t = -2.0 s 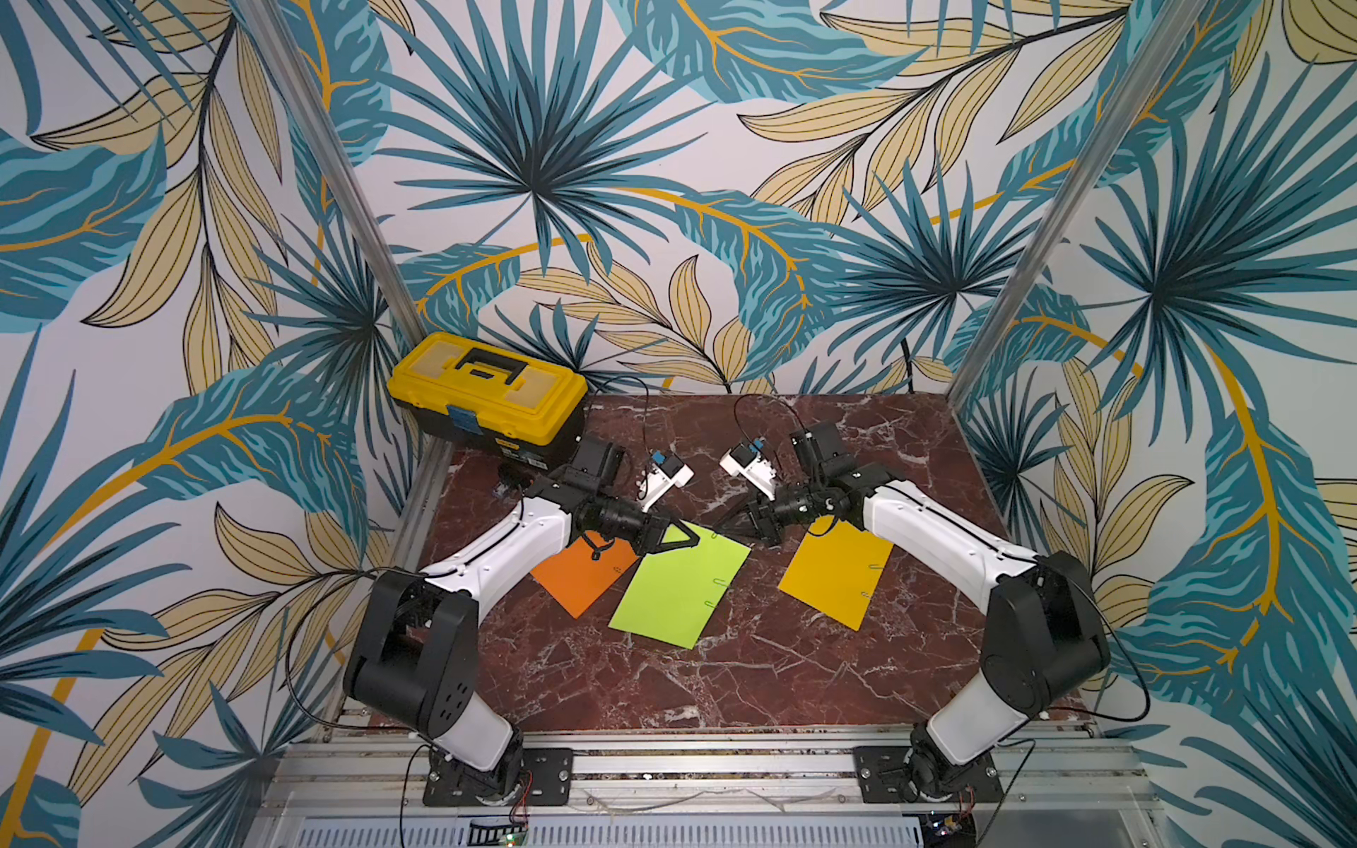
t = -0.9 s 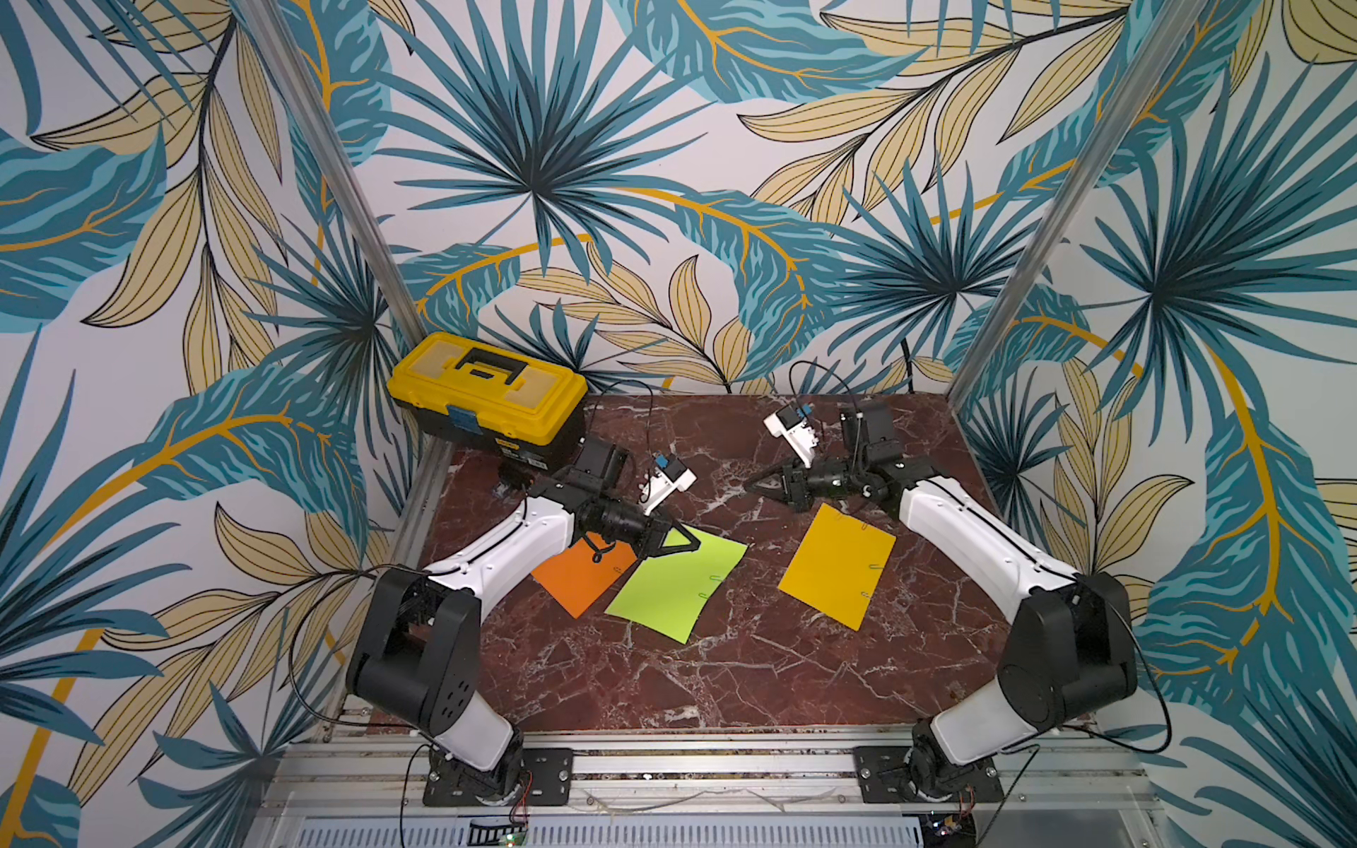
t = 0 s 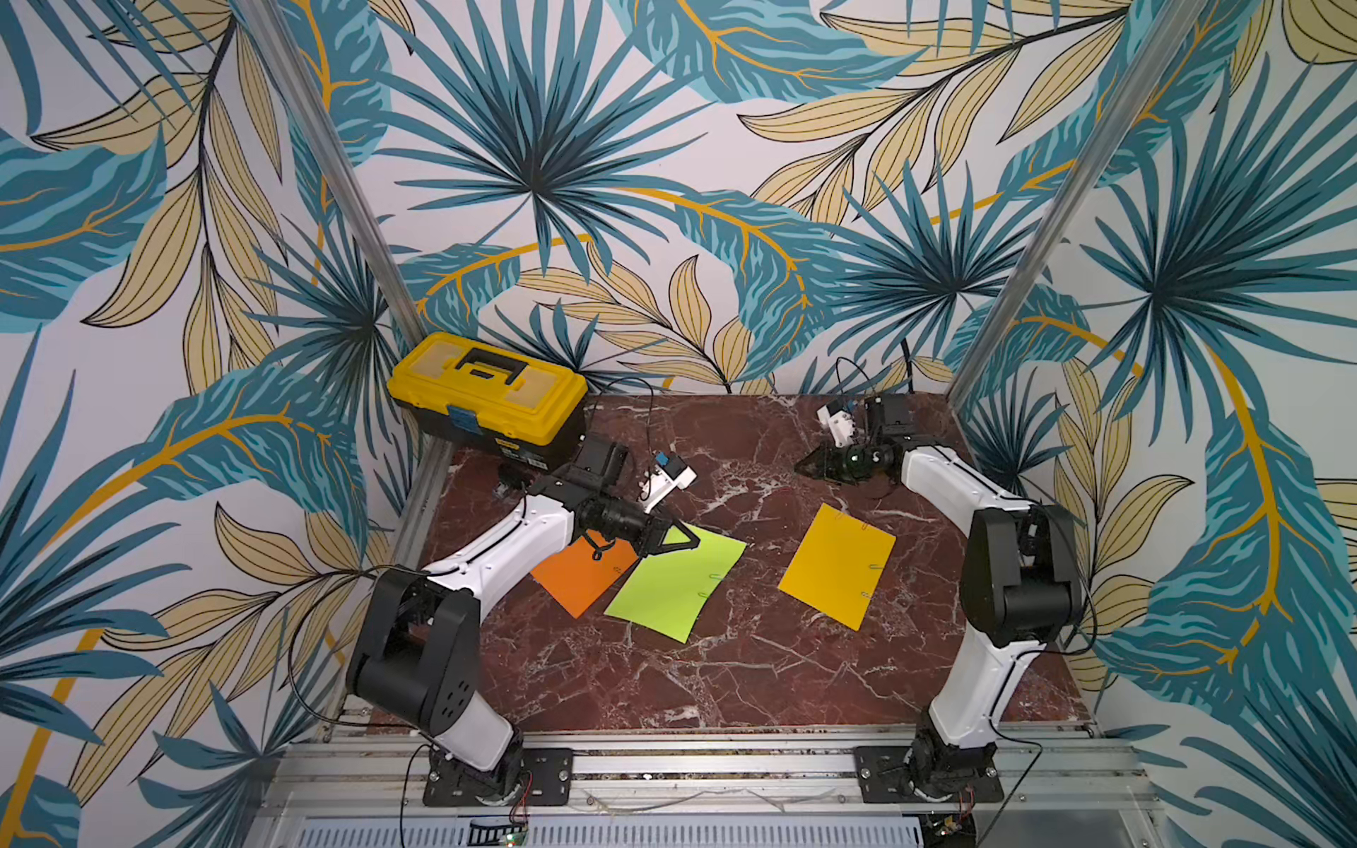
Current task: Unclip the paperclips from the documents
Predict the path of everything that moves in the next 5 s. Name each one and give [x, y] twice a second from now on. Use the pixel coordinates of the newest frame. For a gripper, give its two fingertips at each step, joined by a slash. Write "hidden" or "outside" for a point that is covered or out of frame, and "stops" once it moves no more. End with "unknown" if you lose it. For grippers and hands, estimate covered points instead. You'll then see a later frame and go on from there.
lime green paper sheet: [676, 581] [676, 581] [676, 581] [678, 573] [678, 557] [685, 540] [697, 525] [707, 514] stops
small paperclip: [712, 579] [712, 579] [712, 579] [715, 571] [717, 552] [723, 535] [734, 522] [743, 512] stops
small paperclip: [702, 596] [702, 596] [702, 596] [703, 589] [705, 572] [713, 556] [724, 543] [734, 533] [738, 537] stops
robot's left gripper: [698, 543]/[698, 543] [698, 543]/[698, 543] [698, 543]/[698, 544] [698, 540]/[698, 540] [698, 532]/[698, 532] [698, 499]/[698, 499] [707, 480]/[707, 480] [712, 482]/[712, 482] [717, 486]/[717, 486] [717, 484]/[717, 484] [714, 489]/[716, 495]
robot's right gripper: [796, 468]/[796, 468] [795, 478]/[795, 478] [792, 481]/[795, 482] [792, 484]/[801, 489] [793, 482]/[803, 487] [772, 483]/[787, 479] [760, 511]/[771, 498] [752, 511]/[760, 496] [746, 503]/[748, 494] [744, 495]/[744, 495] [744, 490]/[744, 490]

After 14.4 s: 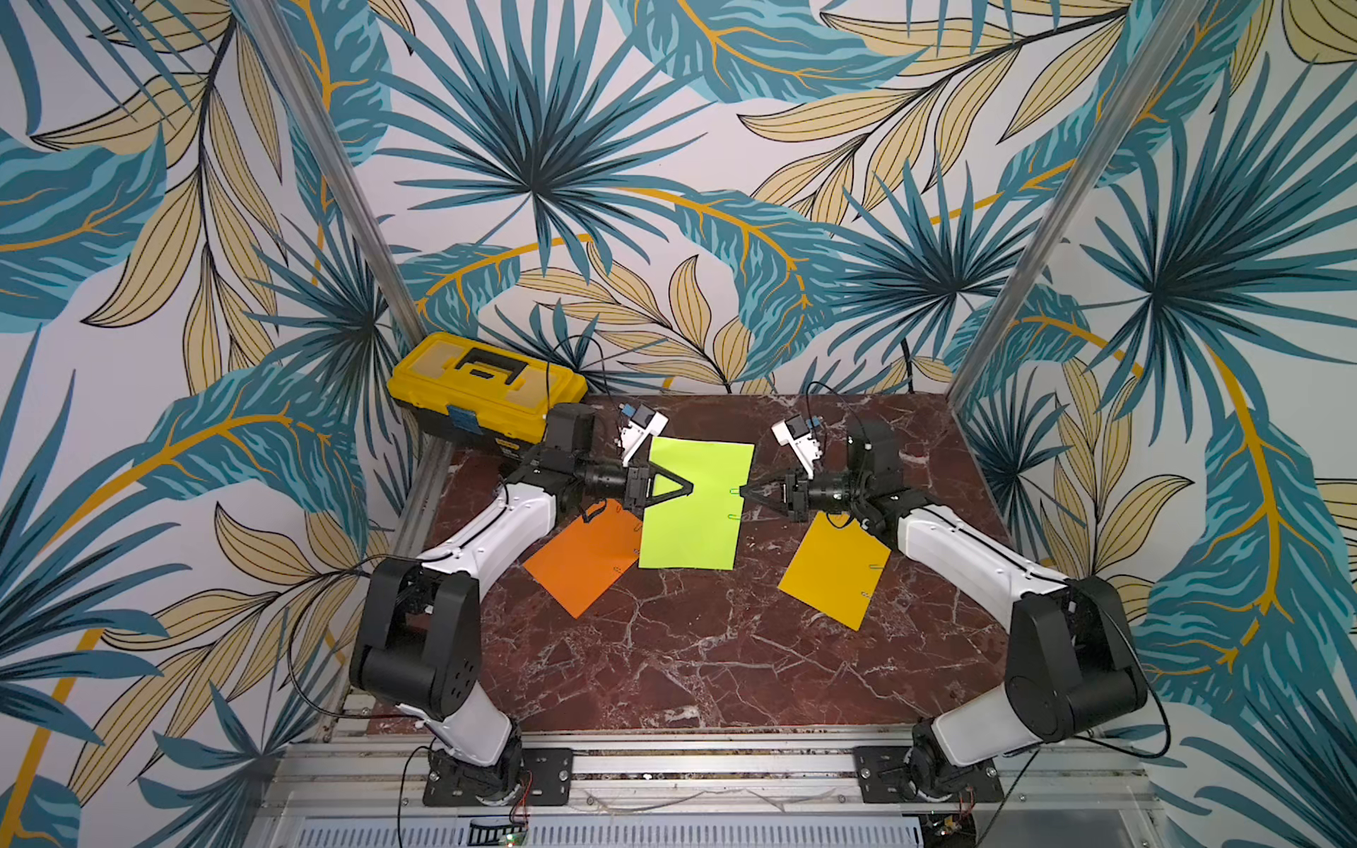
small paperclip: [738, 492] [746, 490] [755, 488] [764, 487] [771, 486] [779, 486] [780, 489] hidden hidden hidden hidden
robot's right gripper: [743, 491]/[743, 491] [747, 490]/[747, 489] [751, 489]/[751, 489] [772, 486]/[772, 486] [786, 477]/[786, 477] [783, 482]/[783, 482] [784, 486]/[784, 486] [784, 486]/[786, 487] [783, 487]/[791, 490] [794, 482]/[804, 486] [767, 503]/[781, 499]

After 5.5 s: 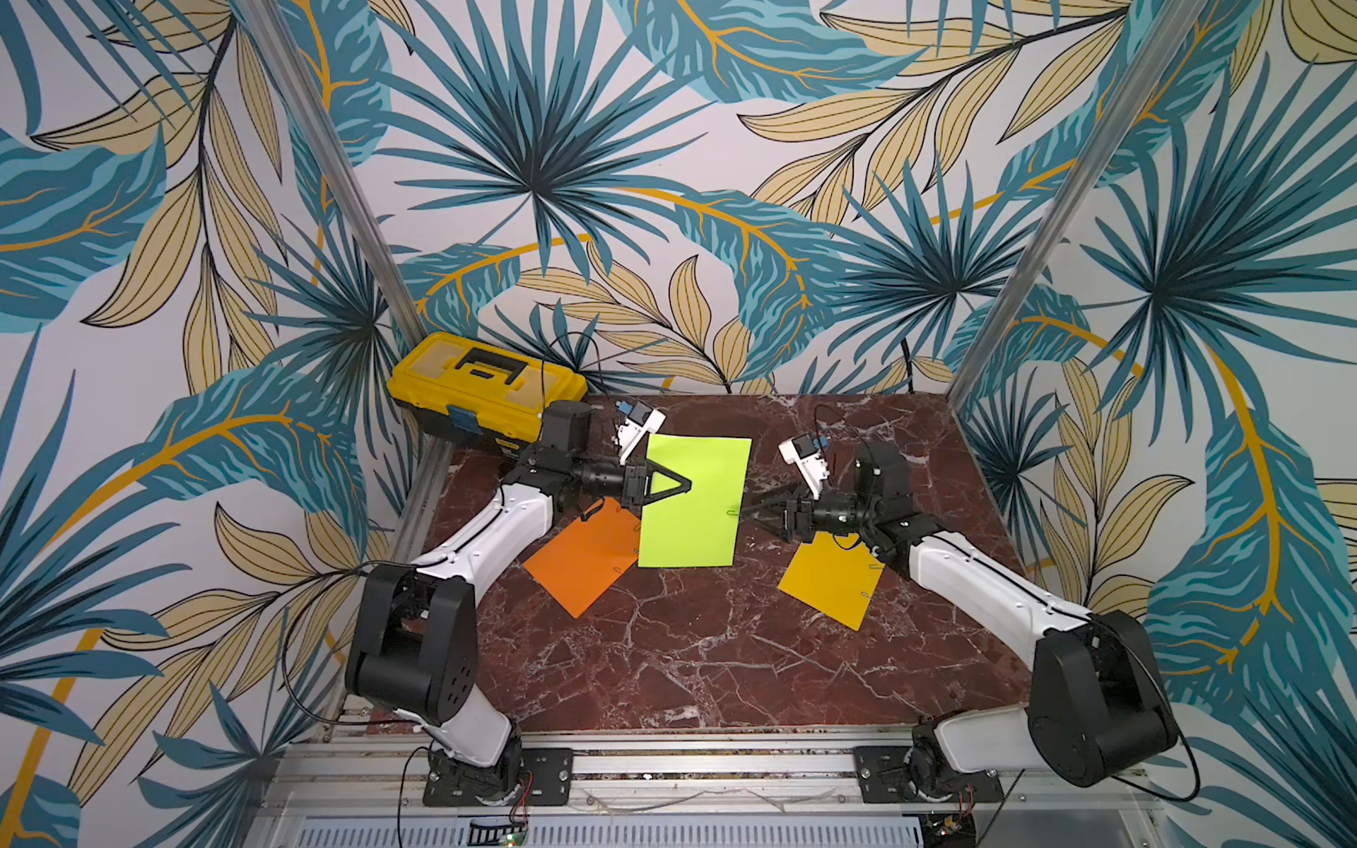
robot's right gripper: [744, 514]/[754, 501] [729, 501]/[734, 492] [729, 491]/[729, 491] [736, 481]/[736, 481] [742, 472]/[742, 472] [740, 483]/[743, 476] [739, 497]/[742, 491] [739, 505]/[742, 500] [745, 507]/[746, 505] [750, 498]/[750, 498] [751, 498]/[751, 498]

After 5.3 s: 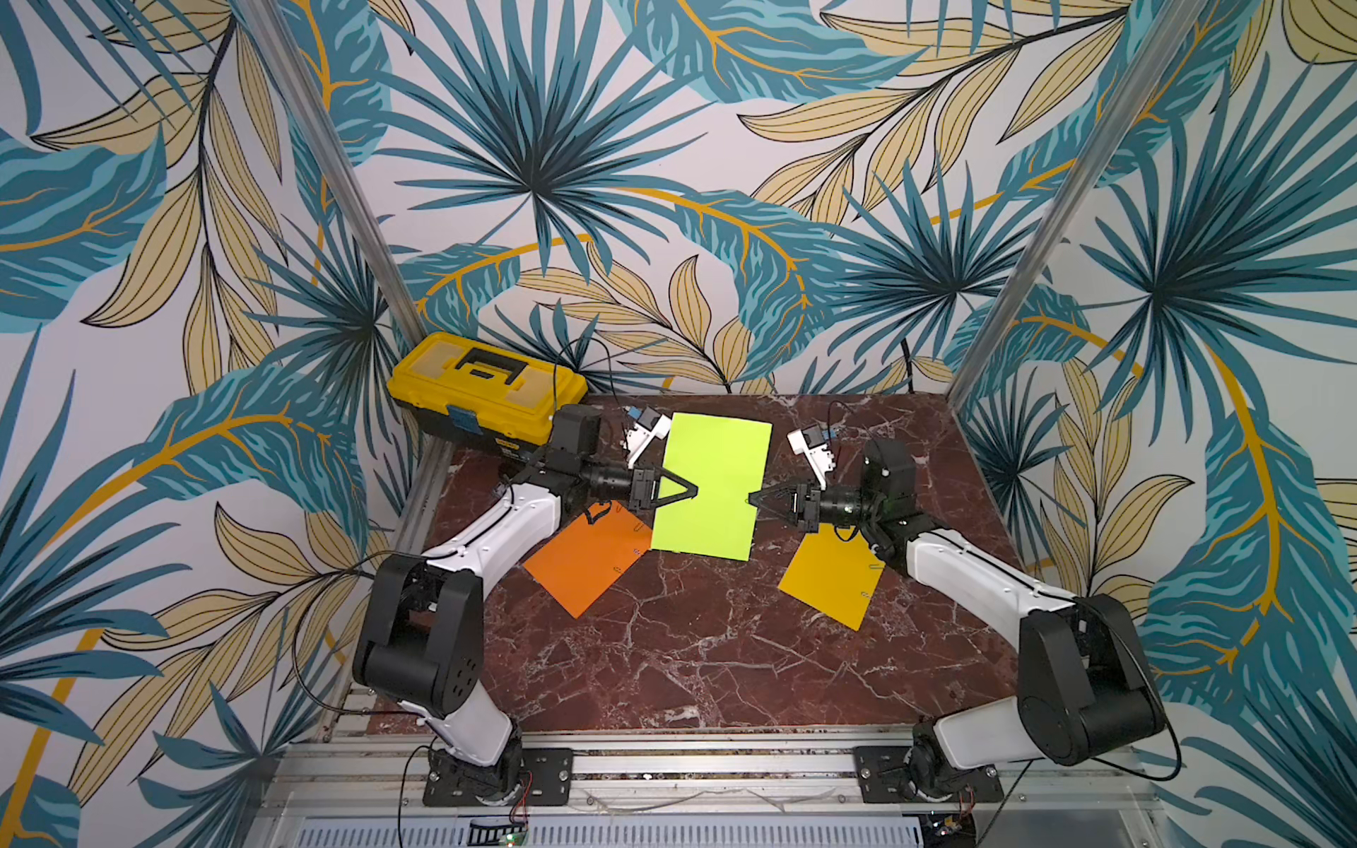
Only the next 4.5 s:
small paperclip: [751, 502] [752, 502] [753, 502] [753, 502] [753, 502] [760, 502] [767, 501] [776, 492] [780, 502] [782, 507]
robot's right gripper: [752, 498]/[752, 498] [752, 500]/[752, 500] [752, 501]/[752, 501] [752, 501]/[752, 501] [753, 501]/[753, 501] [760, 500]/[760, 500] [766, 497]/[766, 497] [781, 492]/[781, 492] [783, 502]/[783, 502] [784, 505]/[786, 507]

